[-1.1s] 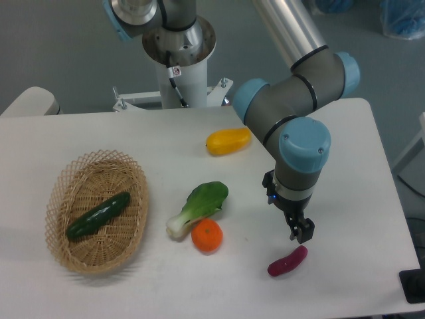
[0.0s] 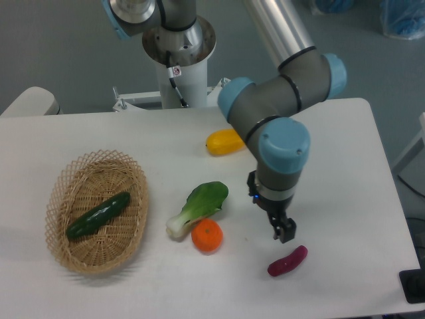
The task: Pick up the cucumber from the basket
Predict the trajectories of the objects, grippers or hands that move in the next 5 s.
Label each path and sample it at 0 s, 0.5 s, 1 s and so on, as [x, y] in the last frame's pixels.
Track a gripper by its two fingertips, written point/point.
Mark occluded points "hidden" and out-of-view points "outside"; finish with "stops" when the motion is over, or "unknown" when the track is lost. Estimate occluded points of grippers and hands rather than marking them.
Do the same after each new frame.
green cucumber: [98, 215] [98, 215] [98, 215] [98, 215] [98, 215] [98, 215] [97, 215] [98, 216] [127, 222] [176, 229] [224, 238]
gripper: [278, 236]/[258, 203] [234, 223]/[216, 191] [165, 214]/[144, 184] [122, 208]/[100, 181] [113, 211]/[91, 186] [113, 221]/[91, 197] [108, 222]/[91, 204] [99, 218]/[95, 214] [120, 221]/[115, 217] [168, 230]/[163, 226] [233, 238]/[228, 233]

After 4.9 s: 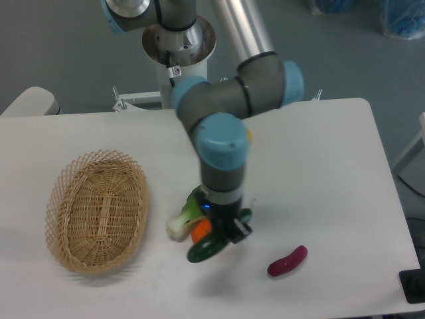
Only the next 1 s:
green cucumber: [219, 236] [264, 252] [280, 245]
gripper: [226, 236]/[221, 232] [269, 256]/[264, 251] [288, 250]/[283, 244]

